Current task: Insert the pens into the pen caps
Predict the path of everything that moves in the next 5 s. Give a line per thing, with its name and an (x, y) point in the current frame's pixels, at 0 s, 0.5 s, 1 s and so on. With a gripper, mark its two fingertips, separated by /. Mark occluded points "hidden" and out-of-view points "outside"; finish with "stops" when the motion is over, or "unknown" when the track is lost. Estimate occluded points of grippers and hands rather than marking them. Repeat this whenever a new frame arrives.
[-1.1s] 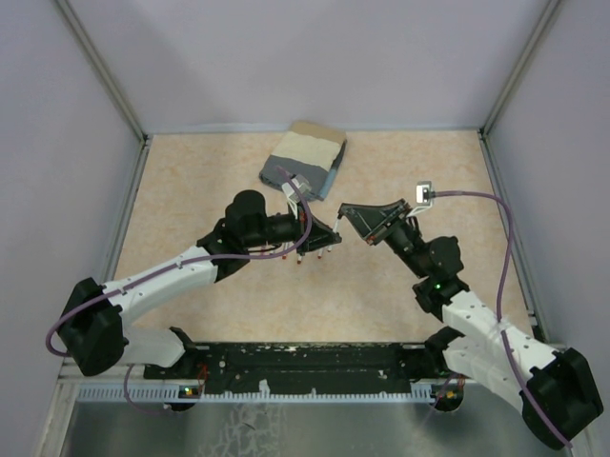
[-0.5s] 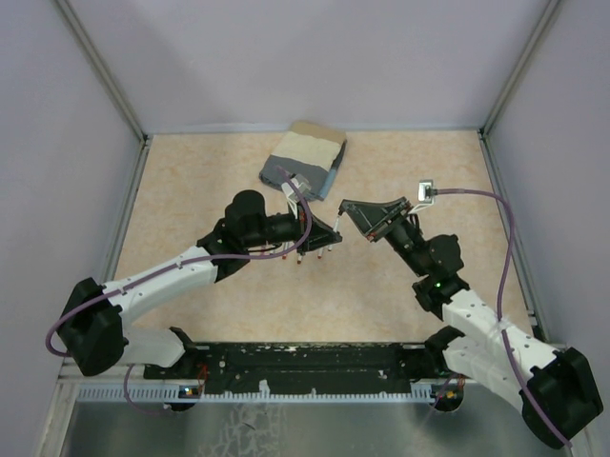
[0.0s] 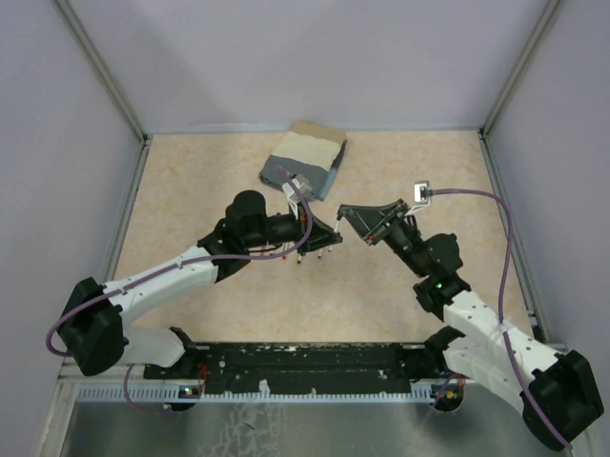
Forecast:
white pen with black cap: (336, 224) (336, 227) (333, 224) (330, 221) (333, 223) (335, 226) (331, 235) (327, 245) (322, 255) (330, 219) (334, 203)
robot's left gripper: (342, 238)/(342, 238) (341, 239)/(341, 239) (340, 236)/(340, 236) (337, 228)/(337, 228) (338, 230)/(338, 230) (341, 237)/(341, 237) (341, 239)/(341, 239) (334, 241)/(334, 241) (328, 257)/(328, 257) (344, 219)/(344, 219) (339, 209)/(339, 209)
robot's right gripper: (343, 205)/(344, 205) (339, 211)/(340, 210) (333, 224)/(336, 221) (337, 225)/(346, 219) (338, 193)/(351, 187) (328, 204)/(336, 200) (331, 210)/(333, 209) (323, 220)/(325, 219) (319, 236)/(322, 235) (333, 197)/(339, 195) (362, 206)/(378, 201)

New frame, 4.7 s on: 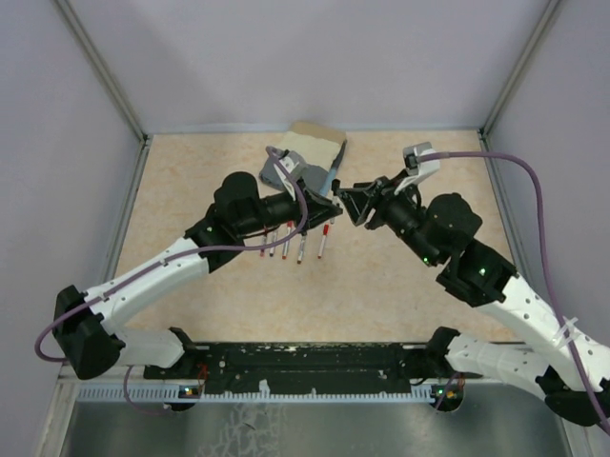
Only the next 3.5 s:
white pen with black cap: (335, 202) (333, 205) (327, 227) (336, 235) (340, 239) (342, 244) stops
robot's left gripper: (342, 208)/(342, 208) (339, 211)/(339, 211) (334, 228)/(334, 228) (339, 240)/(339, 240) (340, 246)/(340, 246) (338, 249)/(341, 250) (336, 246)/(343, 248) (302, 202)/(325, 209)
robot's right gripper: (339, 188)/(353, 183) (366, 224)/(383, 223) (380, 240)/(396, 244) (383, 241)/(398, 245) (380, 249)/(395, 253) (379, 251)/(394, 255) (375, 247)/(394, 252) (365, 231)/(391, 233)

